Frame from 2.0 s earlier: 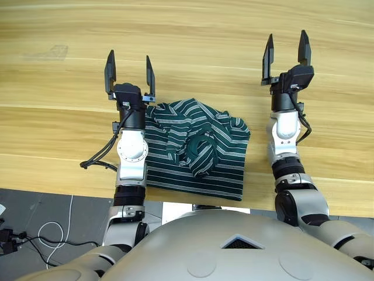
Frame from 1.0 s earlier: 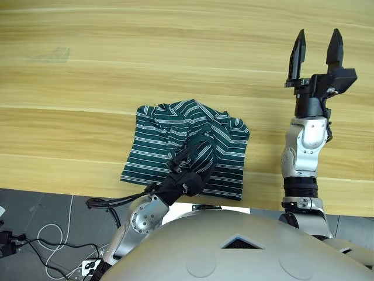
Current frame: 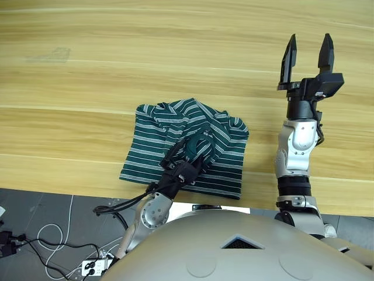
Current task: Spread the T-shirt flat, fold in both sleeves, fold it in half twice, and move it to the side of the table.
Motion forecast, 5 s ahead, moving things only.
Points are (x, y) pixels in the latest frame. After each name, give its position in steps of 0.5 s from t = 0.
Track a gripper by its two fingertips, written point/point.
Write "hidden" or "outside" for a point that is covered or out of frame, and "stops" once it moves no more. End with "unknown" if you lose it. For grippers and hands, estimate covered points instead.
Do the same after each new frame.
green striped T-shirt: (186, 150) (186, 150) (185, 150) (185, 149) (184, 149) (183, 148) (183, 146) stops
left gripper: (182, 140)/(202, 156) (179, 140)/(201, 155) (177, 141)/(199, 154) (179, 143)/(195, 152) (181, 145)/(190, 150) (179, 138)/(183, 141) (167, 99)/(172, 104) (169, 80)/(174, 88) (175, 86)/(180, 95) (177, 83)/(181, 92) (179, 82)/(182, 91)
right gripper: (294, 34)/(327, 33) (287, 39)/(319, 37) (280, 43)/(312, 41) (277, 45)/(308, 42) (273, 46)/(304, 43) (266, 49)/(295, 44) (232, 94)/(254, 80) (201, 149)/(214, 129) (194, 141)/(207, 131) (187, 147)/(203, 141) (188, 147)/(195, 146)

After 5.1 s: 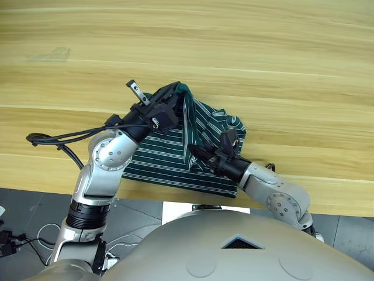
green striped T-shirt: (182, 144) (191, 117) (203, 78) (220, 21) (224, 29) (227, 75) (219, 110) (216, 116) stops
left gripper: (179, 82)/(182, 91) (153, 39)/(158, 49) (138, 13)/(144, 23) outside outside (180, 110)/(181, 115) (186, 154)/(186, 158) (170, 112)/(176, 129) (157, 48)/(172, 74) (175, 73)/(187, 94) (181, 102)/(189, 120)
right gripper: (188, 146)/(193, 146) (239, 74)/(243, 68) (270, 30)/(273, 20) outside outside (255, 123)/(255, 116) (239, 155)/(240, 148) (258, 165)/(260, 148) (273, 148)/(278, 132) (250, 146)/(253, 128) (231, 141)/(235, 117)

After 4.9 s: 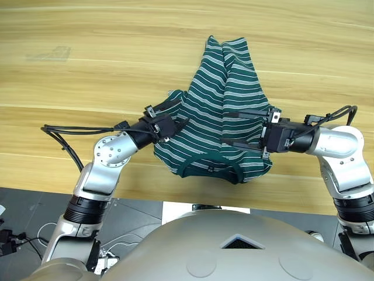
green striped T-shirt: (216, 117) (215, 117) (213, 116) (213, 115) (213, 114) (216, 115) (217, 114) (208, 116) (203, 118) stops
left gripper: (181, 101)/(189, 119) (182, 108)/(190, 126) (182, 108)/(190, 126) (182, 110)/(190, 127) (184, 113)/(191, 131) (184, 115)/(191, 132) (179, 116)/(186, 132) (166, 114)/(173, 129) (162, 116)/(170, 132) (163, 114)/(171, 129) (165, 112)/(172, 126)
right gripper: (220, 140)/(223, 114) (276, 146)/(280, 129) (248, 150)/(252, 133) (254, 133)/(257, 125) (248, 128)/(249, 124) (259, 100)/(259, 96) (293, 99)/(294, 96) (275, 121)/(277, 118) (254, 120)/(262, 106) (249, 124)/(264, 96) (239, 130)/(256, 94)

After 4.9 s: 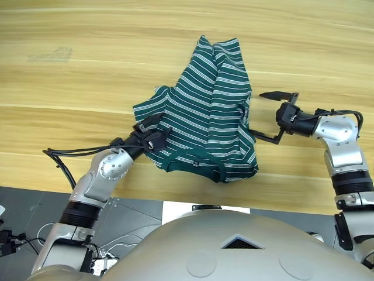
green striped T-shirt: (203, 117) (204, 115) (204, 115) (210, 124) (209, 128) (209, 128) (205, 123) (199, 122) (200, 126) (203, 130) (204, 129)
left gripper: (165, 112)/(172, 127) (167, 109)/(174, 124) (168, 112)/(175, 127) (181, 132)/(185, 148) (176, 40)/(187, 66) (203, 67)/(206, 88) (186, 68)/(192, 85) (170, 78)/(178, 95) (171, 88)/(179, 105) (176, 99)/(184, 115) (155, 83)/(169, 99)
right gripper: (241, 129)/(259, 95) (233, 132)/(244, 89) (234, 60)/(262, 22) (244, 63)/(266, 28) (241, 46)/(266, 8) (219, 63)/(234, 24) (231, 70)/(248, 35) (239, 69)/(260, 36) (241, 72)/(262, 40) (240, 77)/(262, 45) (243, 64)/(271, 38)

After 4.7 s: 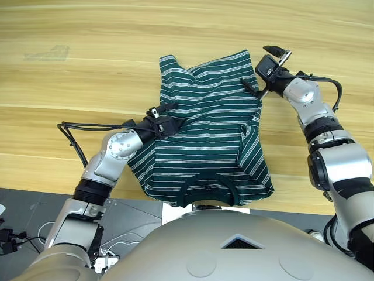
green striped T-shirt: (205, 132) (204, 127) (203, 123) (202, 118) (202, 118) (202, 118) (202, 118) (202, 118) (202, 118) (203, 118) (205, 117)
left gripper: (178, 104)/(186, 119) (140, 69)/(157, 86) (102, 35)/(127, 52) (64, 0)/(98, 18) (88, 139)/(91, 149) (128, 141)/(129, 148) (126, 139)/(128, 144) (124, 137)/(126, 141) (123, 133)/(126, 137) (131, 127)/(134, 130) (162, 133)/(165, 136)
right gripper: (240, 78)/(262, 47) (245, 55)/(276, 32) (250, 32)/(290, 16) (254, 8)/(304, 0) (345, 0)/(373, 0) (339, 0)/(373, 0) (337, 0)/(373, 0) (335, 0)/(373, 0) (331, 0)/(373, 0) (324, 0)/(371, 0) (316, 0)/(364, 0)

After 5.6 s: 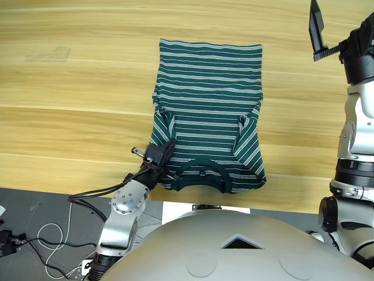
green striped T-shirt: (207, 117) (207, 117) (207, 117) (207, 117) (207, 117) (207, 117) (207, 116) (202, 119) (195, 128) (195, 127) (196, 109)
left gripper: (173, 139)/(176, 142) (161, 148)/(162, 153) (149, 157)/(148, 164) (147, 161)/(143, 170) (157, 161)/(153, 167) (160, 162)/(158, 166) (158, 163)/(156, 167) (144, 168)/(144, 173) (128, 179)/(127, 185) (126, 158)/(124, 164) (119, 92)/(118, 100)
right gripper: (312, 0)/(359, 0) (295, 63)/(325, 54) (279, 125)/(291, 109) (265, 174)/(265, 153) (260, 179)/(259, 161) (256, 174)/(254, 164) (253, 166)/(252, 160) (257, 164)/(257, 159) (270, 166)/(270, 160) (274, 141)/(274, 134) (269, 82)/(270, 74)

